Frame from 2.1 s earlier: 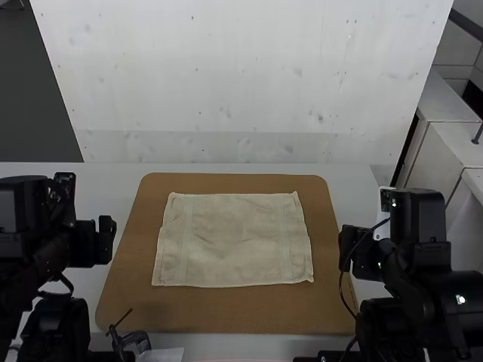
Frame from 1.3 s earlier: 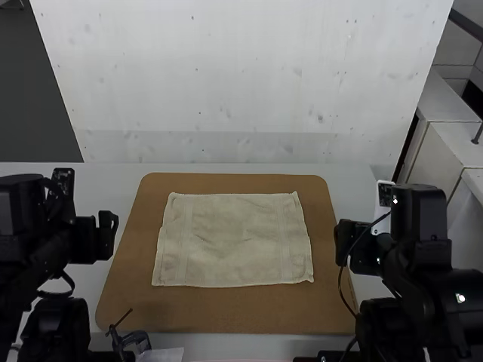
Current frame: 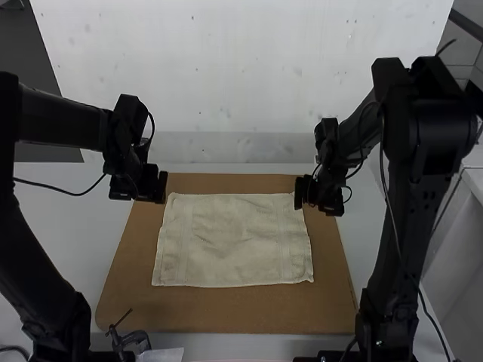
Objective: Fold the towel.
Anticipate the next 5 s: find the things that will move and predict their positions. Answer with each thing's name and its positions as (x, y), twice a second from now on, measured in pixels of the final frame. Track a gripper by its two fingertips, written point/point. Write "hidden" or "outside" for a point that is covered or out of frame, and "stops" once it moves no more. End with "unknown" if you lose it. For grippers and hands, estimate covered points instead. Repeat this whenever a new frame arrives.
beige towel: (233, 240) (233, 240) (233, 240) (233, 240) (233, 241) (232, 242) (235, 236) (240, 220) (241, 228) (242, 235) (242, 238)
left gripper: (163, 202)/(128, 199) (164, 201)/(128, 198) (167, 207)/(131, 202) (178, 202)/(146, 198) (183, 199)/(164, 197) (179, 201)/(176, 200) (179, 198)/(175, 197) (178, 190)/(174, 189) (176, 210)/(172, 209) (175, 231)/(171, 230) (176, 242)/(171, 241)
right gripper: (297, 209)/(323, 210) (282, 202)/(306, 202) (289, 200)/(294, 200) (289, 200)/(294, 200) (290, 203)/(295, 203) (292, 206)/(296, 206) (293, 199)/(298, 199) (295, 184)/(300, 184) (301, 204)/(306, 204) (304, 216)/(309, 216) (304, 220)/(308, 220)

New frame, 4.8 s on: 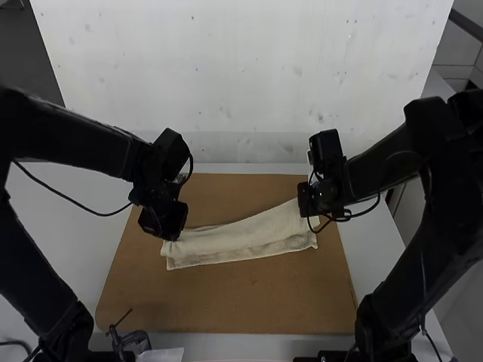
beige towel: (242, 238) (241, 240) (241, 241) (240, 241) (240, 241) (241, 241) (250, 237) (260, 232) (267, 228) (261, 228) (257, 227)
left gripper: (175, 241)/(171, 241) (177, 242)/(172, 241) (181, 241)/(173, 243) (181, 219)/(156, 216) (181, 214)/(152, 211) (180, 213)/(151, 210) (175, 216)/(147, 213) (170, 219)/(142, 217) (166, 223)/(138, 221) (164, 223)/(136, 222) (162, 224)/(134, 224)
right gripper: (304, 216)/(309, 216) (303, 225)/(307, 225) (300, 230)/(309, 229) (298, 225)/(319, 225) (296, 227)/(318, 229) (302, 227)/(310, 228) (293, 224)/(298, 225) (280, 221)/(285, 221) (266, 218)/(271, 218) (247, 217)/(252, 216) (234, 216)/(240, 214)

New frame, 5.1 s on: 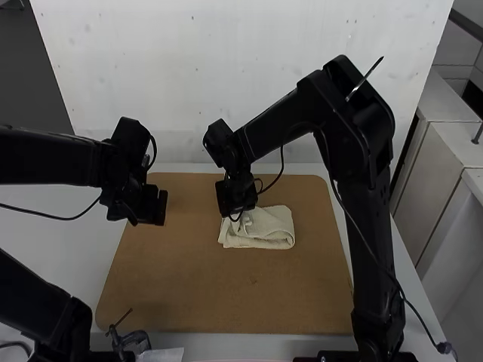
left gripper: (162, 225)/(134, 225) (162, 226)/(134, 226) (163, 227)/(134, 227) (163, 226)/(134, 227) (164, 226)/(135, 227) (162, 228)/(134, 229) (159, 225)/(130, 226) (150, 199)/(120, 200) (140, 160)/(107, 160) (112, 131)/(77, 137) (85, 140)/(50, 158)
right gripper: (233, 216)/(239, 214) (239, 208)/(247, 206) (236, 210)/(247, 207) (227, 218)/(240, 215) (219, 227)/(233, 222) (231, 190)/(254, 187) (276, 180)/(303, 181) (317, 176)/(345, 182) (344, 158)/(371, 169) (350, 152)/(379, 170) (350, 152)/(379, 170)

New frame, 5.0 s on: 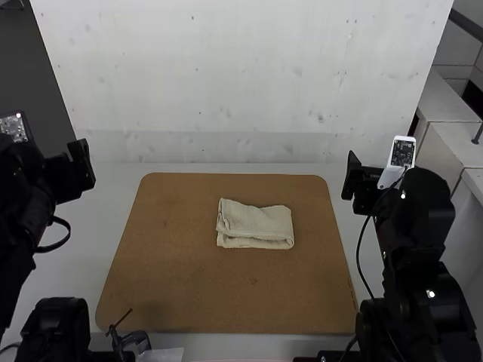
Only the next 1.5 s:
left gripper: (85, 140)/(50, 158) (104, 220)/(78, 224) (113, 228)/(82, 230) (113, 228)/(82, 230)
right gripper: (350, 152)/(379, 170) (344, 186)/(373, 193) (345, 222)/(373, 225) (343, 233)/(371, 235)

